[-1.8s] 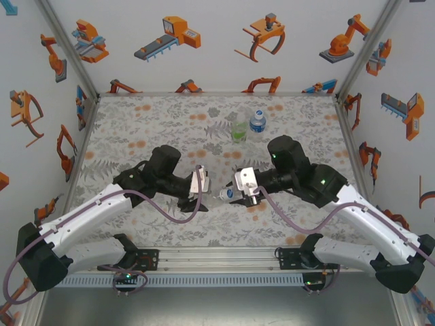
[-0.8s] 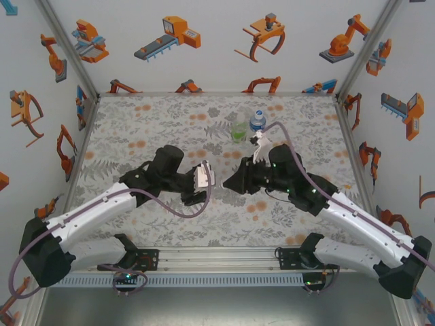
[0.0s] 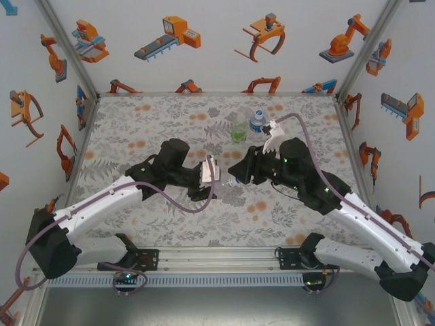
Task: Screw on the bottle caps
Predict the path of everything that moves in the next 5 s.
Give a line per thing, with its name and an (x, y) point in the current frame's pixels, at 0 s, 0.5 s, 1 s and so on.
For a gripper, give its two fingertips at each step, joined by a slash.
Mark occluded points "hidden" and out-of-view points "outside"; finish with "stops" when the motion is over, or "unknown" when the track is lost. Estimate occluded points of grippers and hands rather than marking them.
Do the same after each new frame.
clear plastic bottle: (215, 185) (211, 196) (210, 199) (209, 198) (209, 187) (211, 184) (210, 189) (208, 199) (207, 200) (207, 199) (211, 188)
white and blue bottle cap: (235, 179) (230, 192) (231, 195) (229, 193) hidden hidden (231, 185) (229, 195) (228, 195) (227, 194) hidden
robot's left gripper: (223, 180)/(222, 194) (219, 192)/(216, 206) (219, 195)/(216, 209) (218, 195)/(215, 209) (214, 179)/(215, 192) (213, 173)/(215, 186) (218, 183)/(217, 197) (216, 195)/(213, 209) (216, 197)/(213, 211) (216, 198)/(213, 212) (217, 179)/(218, 193)
robot's right gripper: (232, 157)/(241, 154) (229, 192)/(229, 176) (229, 202)/(227, 189) (227, 197)/(226, 186) (229, 167)/(234, 168) (232, 161)/(237, 165) (229, 169)/(237, 158) (228, 200)/(226, 184) (226, 204)/(224, 189) (223, 200)/(222, 189) (233, 167)/(238, 169)

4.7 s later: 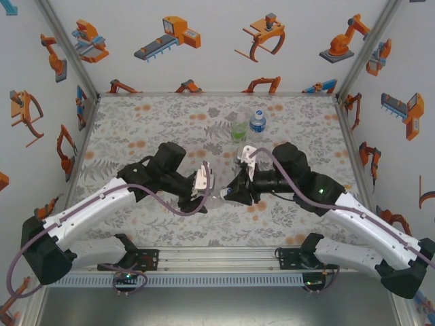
clear plastic bottle: (207, 198) (212, 183) (214, 182) (212, 192) (210, 196) (209, 196) (209, 189) (209, 182) (209, 182) (209, 191) (207, 201)
white and blue bottle cap: (226, 194) hidden hidden (232, 188) (231, 192) (230, 194) hidden hidden hidden (230, 185) (228, 196)
robot's left gripper: (216, 194)/(214, 207) (217, 175)/(218, 189) (222, 172)/(223, 186) (220, 190)/(217, 203) (218, 194)/(215, 208) (219, 194)/(215, 208) (217, 194)/(215, 207) (212, 176)/(214, 190) (214, 173)/(216, 186) (216, 188)/(215, 202) (217, 197)/(214, 211)
robot's right gripper: (221, 188)/(223, 179) (237, 164)/(241, 169) (236, 157)/(245, 157) (230, 192)/(232, 173) (230, 201)/(227, 185) (228, 200)/(226, 187) (225, 195)/(224, 184) (227, 162)/(232, 165) (229, 158)/(237, 163) (224, 183)/(229, 167) (226, 201)/(224, 187)

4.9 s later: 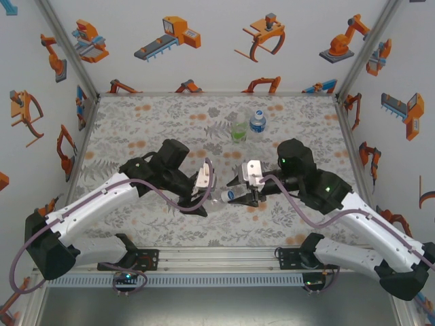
clear plastic bottle: (207, 201) (207, 202) (209, 194) (212, 187) (218, 174) (219, 148) (221, 135) stops
white and blue bottle cap: (228, 196) (228, 197) hidden hidden hidden hidden hidden hidden hidden (221, 122) (221, 122)
robot's left gripper: (217, 197)/(214, 210) (217, 198)/(213, 211) (216, 194)/(214, 207) (216, 180)/(216, 194) (206, 165)/(212, 191) (186, 158)/(201, 176) (179, 163)/(199, 173) (178, 163)/(198, 171) (176, 162)/(197, 169) (173, 156)/(195, 161) (174, 151)/(197, 153)
robot's right gripper: (225, 199)/(224, 184) (226, 201)/(224, 190) (223, 185)/(225, 178) (231, 165)/(237, 168) (229, 152)/(237, 153) (220, 126)/(228, 124) (217, 112)/(224, 110) (217, 113)/(224, 111) (215, 113)/(227, 110) (226, 106)/(241, 102) (263, 129)/(282, 127)

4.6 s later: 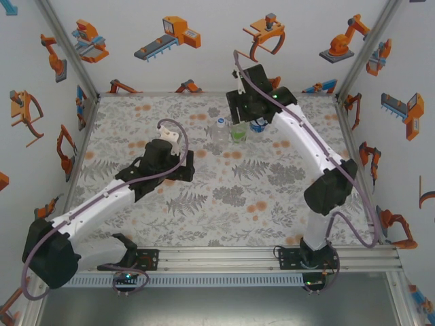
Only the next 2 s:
robot's left gripper: (171, 155)/(194, 159) (176, 148)/(200, 151) (186, 150)/(208, 157) (141, 144)/(165, 144) (121, 145)/(146, 142)
robot's right gripper: (232, 107)/(247, 103) (267, 132)/(292, 132) (288, 150)/(312, 154) (289, 159)/(313, 161) (293, 155)/(316, 157)

